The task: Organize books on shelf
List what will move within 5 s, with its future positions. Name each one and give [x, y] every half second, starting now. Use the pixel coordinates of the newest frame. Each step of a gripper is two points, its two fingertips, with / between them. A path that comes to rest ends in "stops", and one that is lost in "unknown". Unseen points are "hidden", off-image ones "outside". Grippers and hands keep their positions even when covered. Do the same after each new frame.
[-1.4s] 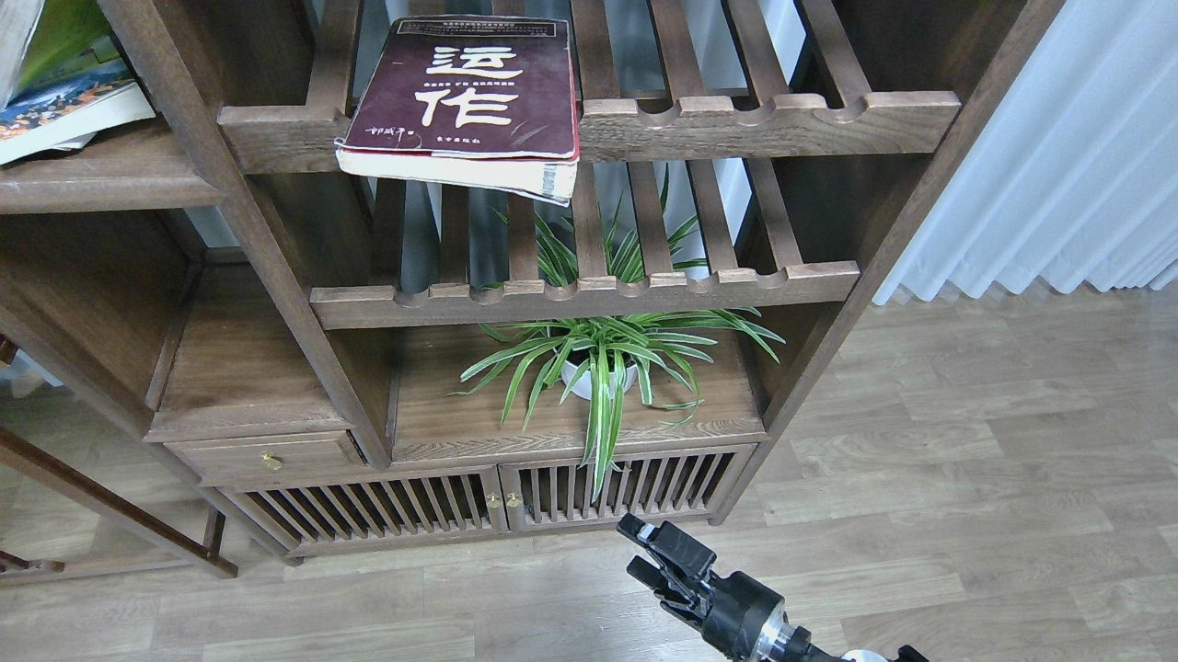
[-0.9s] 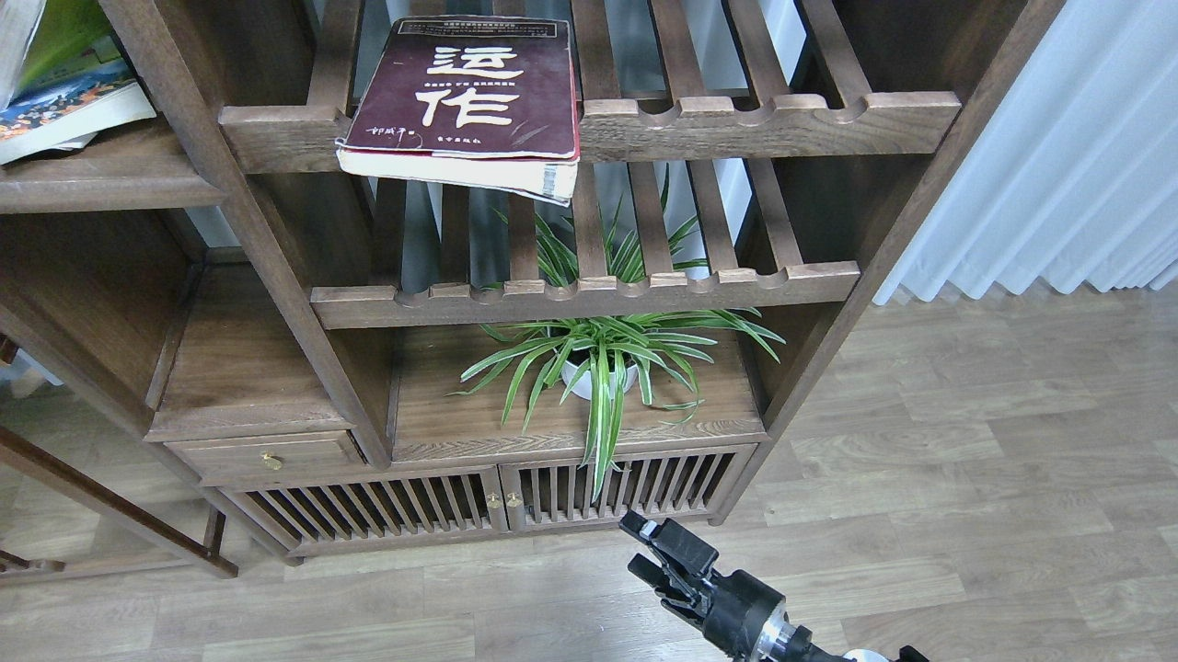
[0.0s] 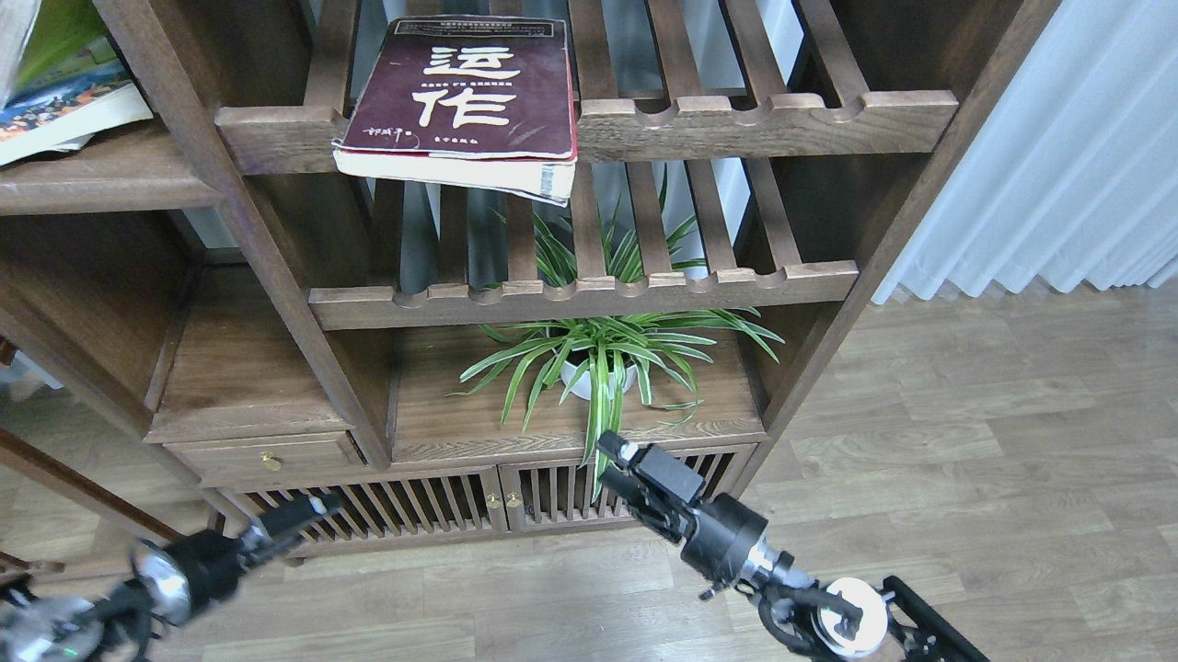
maroon book with white Chinese characters: [466, 103] [466, 103] [466, 103] [466, 103] [466, 103] [461, 99] [458, 95] [460, 88] [482, 119] [498, 271] [501, 354]
robot's left gripper: [309, 490]/[341, 557] [387, 589]/[426, 648] [382, 608]/outside [359, 628]/outside [349, 631]/outside [331, 635]/outside [323, 641]/outside [309, 633]/outside [306, 599]/[354, 649] [391, 461]/[442, 515] [371, 343]/[435, 401]
robot's right gripper: [628, 422]/[577, 483] [603, 293]/[541, 368] [577, 171]/[514, 253] [572, 127]/[511, 211] [575, 79]/[515, 163] [526, 107]/[476, 197] [492, 111]/[473, 146] [491, 126]/[489, 129] [528, 163]/[527, 164] [541, 373]/[540, 374] [539, 413]/[538, 414]

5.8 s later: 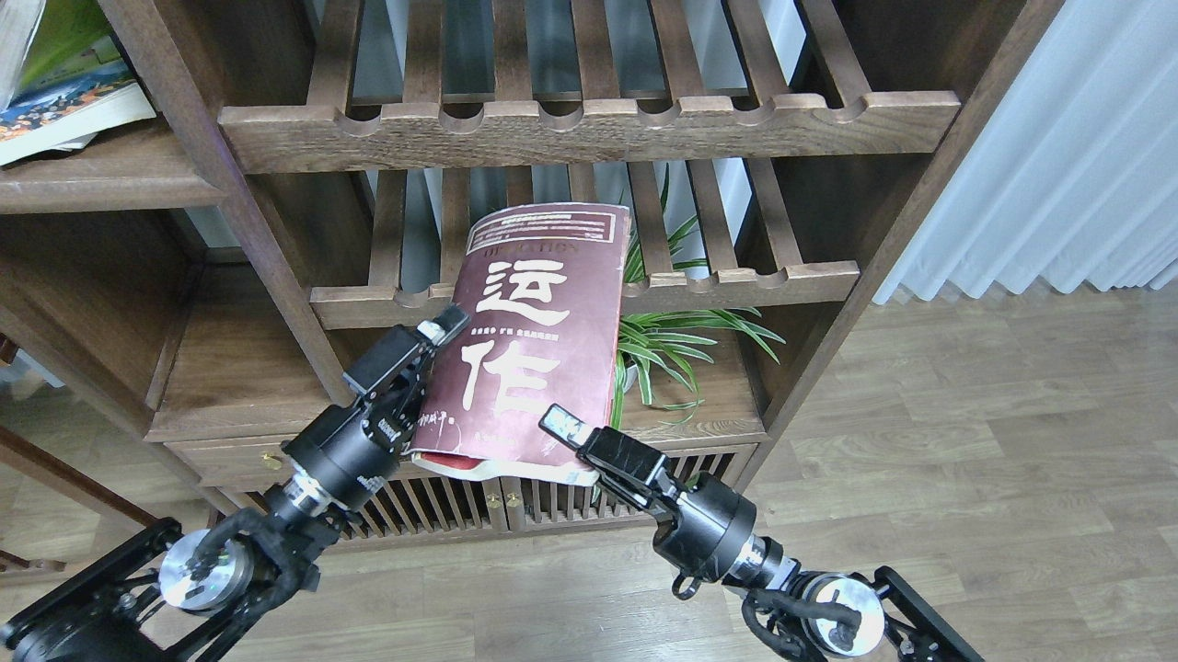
maroon book with white Chinese characters: [525, 342] [560, 340] [544, 359] [498, 386] [466, 425] [472, 445] [480, 441] [500, 423] [475, 403] [386, 395] [240, 394]
robot's left gripper: [490, 314]/[521, 340] [523, 310]/[523, 310] [429, 358]/[493, 401] [367, 455]/[435, 494] [326, 423]/[404, 459] [332, 441]/[411, 477] [387, 420]/[459, 456] [433, 381]/[434, 381] [397, 374]/[397, 374] [299, 379]/[299, 379] [112, 289]/[113, 289]
robot's right gripper: [535, 417]/[534, 418] [532, 418]/[526, 427] [531, 417]/[529, 420] [493, 421]/[491, 424] [472, 475]/[470, 478] [477, 483]/[475, 486] [474, 484]/[472, 487] [468, 490]/[466, 493] [500, 475]/[456, 569] [521, 499]/[483, 587] [529, 491]/[494, 577]

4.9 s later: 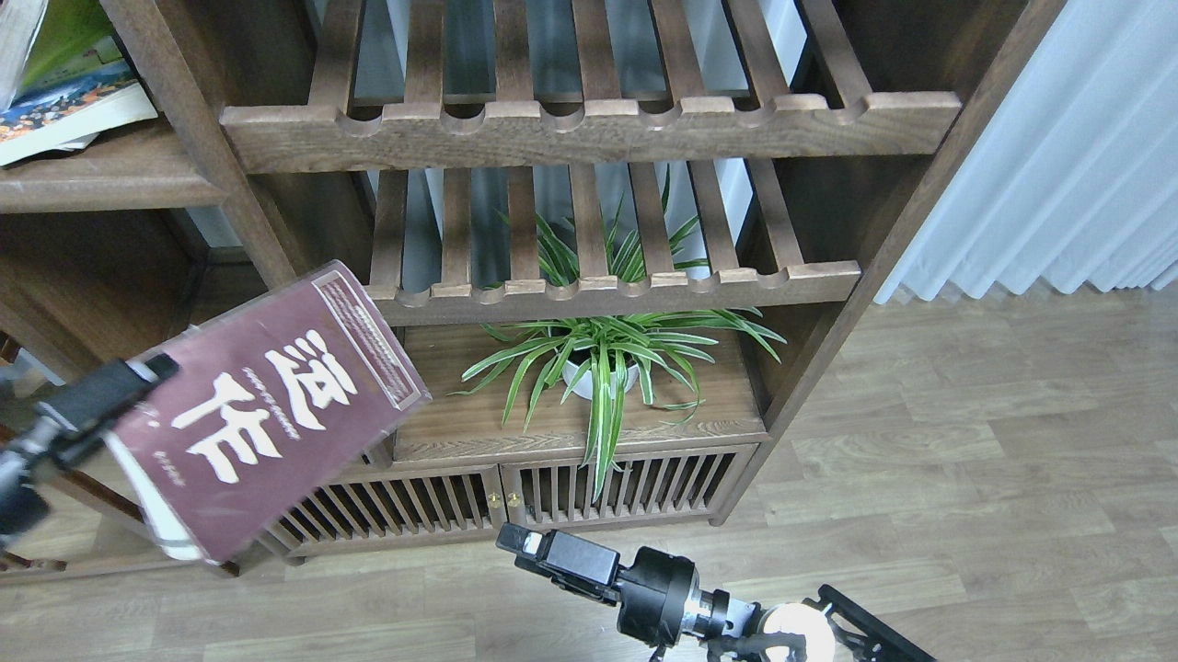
maroon book with white Chinese characters: [260, 408] [148, 328] [74, 247] [17, 157] [5, 69] [2, 26] hidden hidden hidden hidden hidden
robot's left gripper: [142, 317]/[142, 318] [32, 203]/[33, 204] outside outside outside outside outside outside outside outside outside
robot's right gripper: [528, 494]/[493, 580] [530, 484]/[494, 569] [531, 479]/[497, 564] [533, 483]/[499, 567] [532, 484]/[498, 568] [534, 482]/[499, 566] [536, 480]/[501, 563] stops

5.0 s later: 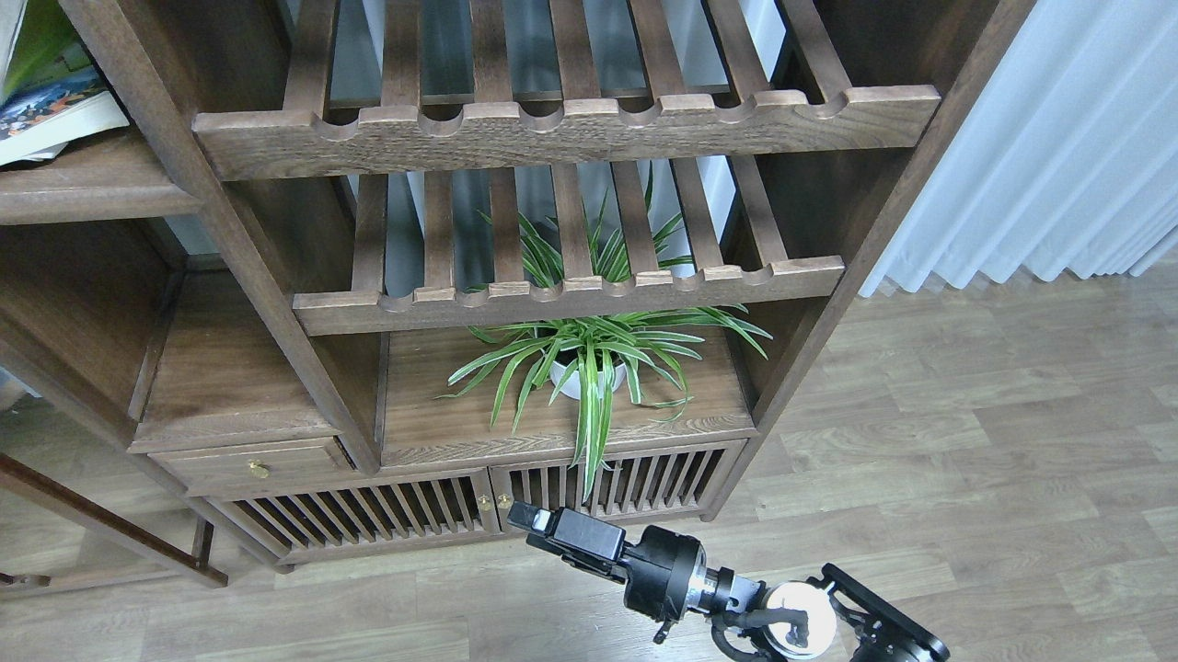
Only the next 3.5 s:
maroon book with white Chinese characters: hidden [9, 55] [11, 66] [9, 71] [8, 75] stops
robot's left gripper: outside outside outside outside outside/[58, 12] outside outside [123, 383]/[114, 476]

